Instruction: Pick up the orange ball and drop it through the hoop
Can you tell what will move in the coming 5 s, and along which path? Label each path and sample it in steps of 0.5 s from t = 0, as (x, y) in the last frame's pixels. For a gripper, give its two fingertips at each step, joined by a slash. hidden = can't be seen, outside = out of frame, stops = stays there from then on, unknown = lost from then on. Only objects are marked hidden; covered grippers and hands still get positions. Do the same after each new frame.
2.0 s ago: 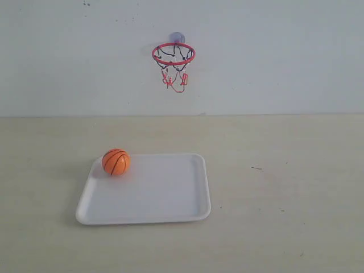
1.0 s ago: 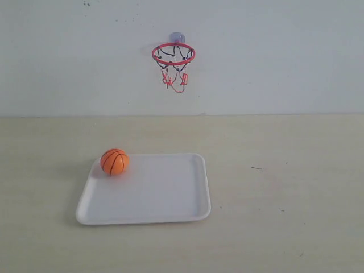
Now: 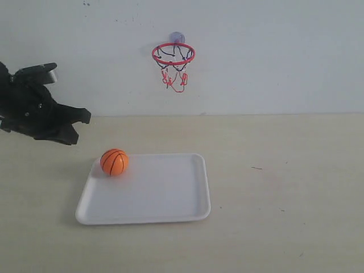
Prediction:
orange toy basketball: (114, 162) (114, 162) (114, 162) (114, 162) (116, 160) (126, 134) (142, 48) (158, 33) (171, 52) (180, 96) (188, 129)
robot's left gripper: (73, 140)/(75, 140) (88, 138)/(117, 137) (102, 148)/(129, 155) (102, 162)/(128, 169) (105, 163)/(124, 168) (120, 142)/(138, 144) (134, 45)/(150, 41) (160, 37)/(177, 32) (161, 39)/(177, 33) (158, 38)/(178, 30) (149, 53)/(151, 52)

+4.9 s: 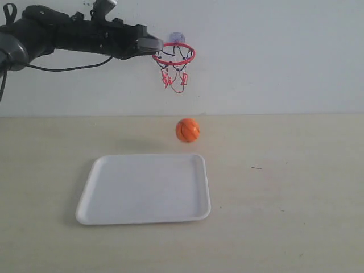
orange toy basketball: (188, 130) (191, 126) (189, 132) (173, 138) (154, 140) (134, 142) (142, 142) (150, 142) stops
robot's left gripper: (156, 49)/(164, 46) (119, 57)/(119, 56) (101, 79)/(102, 78) (66, 125)/(68, 123) (47, 198)/(47, 198) (26, 201)/(26, 202) outside outside outside stops

